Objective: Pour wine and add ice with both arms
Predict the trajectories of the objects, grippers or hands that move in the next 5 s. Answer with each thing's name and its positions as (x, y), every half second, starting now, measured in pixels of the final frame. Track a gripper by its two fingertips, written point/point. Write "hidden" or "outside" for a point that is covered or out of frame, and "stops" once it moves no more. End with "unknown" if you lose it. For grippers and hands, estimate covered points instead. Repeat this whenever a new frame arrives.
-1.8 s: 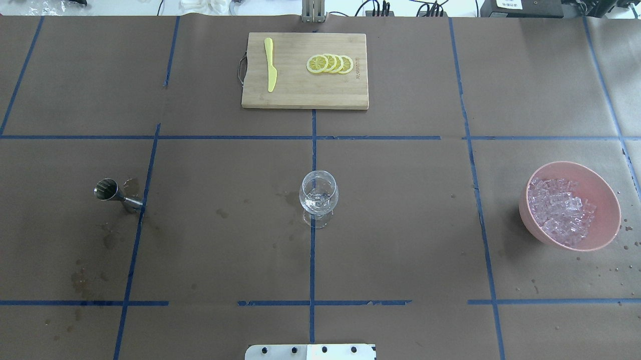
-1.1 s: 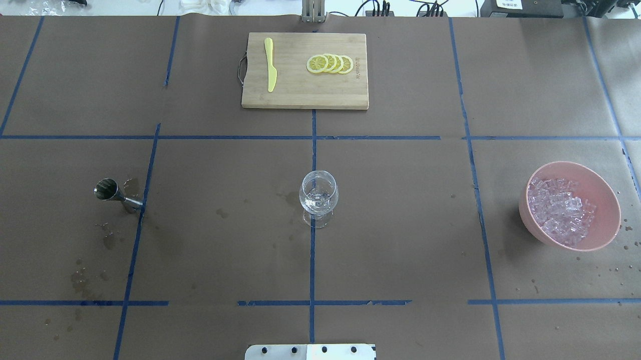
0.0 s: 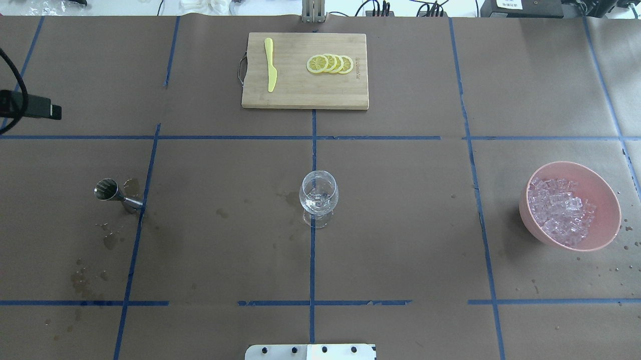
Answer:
robot's left gripper: (8, 113)/(58, 116) (19, 166)/(64, 166) (69, 211)/(112, 206) (85, 212)/(126, 208) (87, 199)/(128, 196) (103, 197)/(141, 193) (111, 196)/(142, 193) (111, 193)/(138, 190) (113, 191)/(135, 188) (118, 187)/(127, 186) (117, 180)/(127, 178)

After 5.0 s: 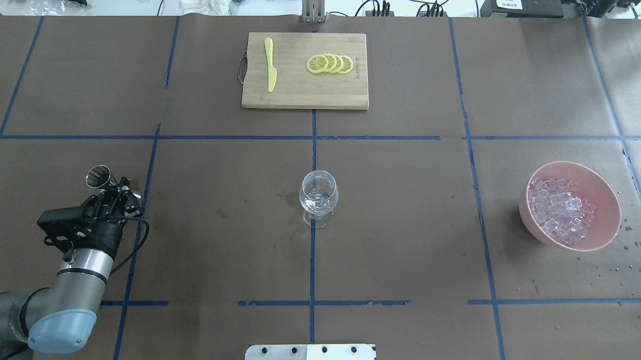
steel jigger: (112, 186) (120, 173) (142, 147) (166, 135) (194, 134) (233, 136) (255, 145) (269, 157) (280, 165) (283, 162) (283, 159)
robot's left gripper: (117, 179)/(127, 178) (126, 167)/(136, 167) (147, 139)/(158, 140) (170, 124)/(181, 125) (195, 128)/(206, 131) (232, 127)/(243, 131) (254, 138)/(264, 143) (266, 150)/(275, 157) (276, 154)/(284, 161) (278, 147)/(283, 155) (283, 144)/(286, 153)
robot's right gripper: outside outside (617, 108)/outside (606, 139)/outside (600, 169)/(640, 173) (593, 177)/(633, 180) (584, 178)/(624, 183) (580, 179)/(620, 183) stops

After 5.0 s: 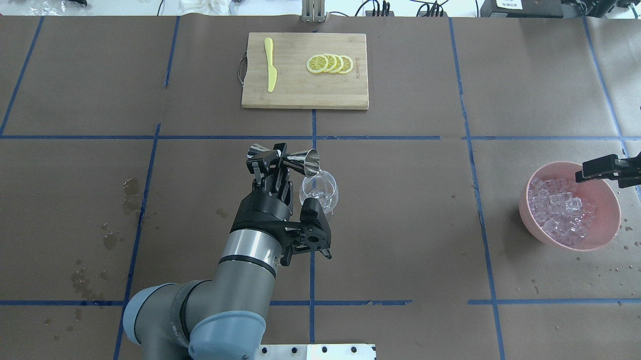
steel jigger: (283, 159) (283, 159) (282, 156) (281, 156) (277, 154) (266, 146) (230, 142) (182, 144) (140, 143) (109, 143) (86, 143)
robot's left gripper: (283, 144)/(286, 153) (284, 144)/(286, 152) (282, 140)/(282, 148) (281, 139)/(280, 147) (279, 138)/(279, 146) (268, 129)/(268, 137) (228, 126)/(231, 134) (178, 130)/(184, 137) (121, 126)/(129, 133) (92, 124)/(101, 131) (82, 123)/(92, 130)
robot's right gripper: (578, 178)/(618, 182) (578, 178)/(618, 182) (578, 178)/(618, 182) (578, 178)/(618, 182) (578, 178)/(618, 183) (577, 177)/(617, 181) (578, 176)/(618, 180) (570, 183)/(610, 186) (559, 199)/(599, 199) (556, 206)/(594, 206) (565, 207)/(578, 207)

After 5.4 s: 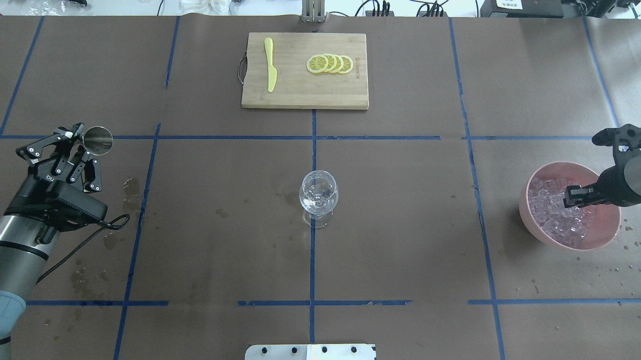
steel jigger: (85, 144) (78, 154) (80, 163) (94, 169) (109, 175) (116, 179) (118, 182) stops
clear ice cube: (568, 204) (567, 184) (560, 164) (552, 156) (544, 149) (533, 142) (518, 134) (503, 126) (476, 129) (446, 126) (417, 124)
robot's left gripper: (81, 125)/(91, 132) (71, 135)/(82, 141) (82, 150)/(93, 154) (95, 164)/(105, 166) (118, 173)/(127, 174) (123, 175)/(131, 176) (121, 176)/(131, 177) (119, 176)/(132, 178) (112, 179)/(137, 183) (97, 190)/(134, 200) (97, 212)/(132, 224)
robot's right gripper: (566, 202)/(577, 202) (570, 182)/(581, 182) (560, 162)/(571, 162) (544, 149)/(555, 149) (539, 144)/(550, 145) (538, 143)/(549, 144) (533, 139)/(544, 139) (500, 124)/(510, 125) (472, 126)/(483, 127) (443, 124)/(453, 126) (414, 122)/(426, 123)

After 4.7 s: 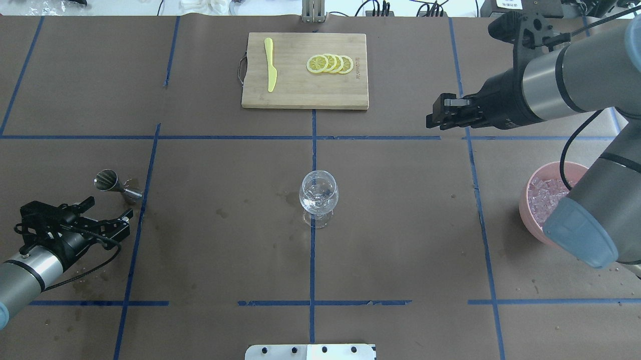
clear ice cube: (431, 124) (403, 125) (364, 132) (324, 154) (315, 175) (315, 188) (318, 195) stops
robot's left gripper: (96, 199)/(132, 211) (97, 226)/(133, 237) (84, 246)/(123, 256) (61, 230)/(102, 239) (41, 199)/(83, 210) (33, 165)/(79, 177) (22, 127)/(73, 141) (7, 81)/(61, 99) outside/(35, 59) outside outside
robot's right gripper: (428, 122)/(439, 124) (403, 123)/(414, 124) (360, 131)/(371, 132) (322, 154)/(333, 154) (312, 177)/(324, 176) (313, 184)/(326, 184) (299, 182)/(341, 183) (331, 149)/(378, 154) (426, 107)/(471, 105) (532, 94)/(575, 83) (622, 108)/outside

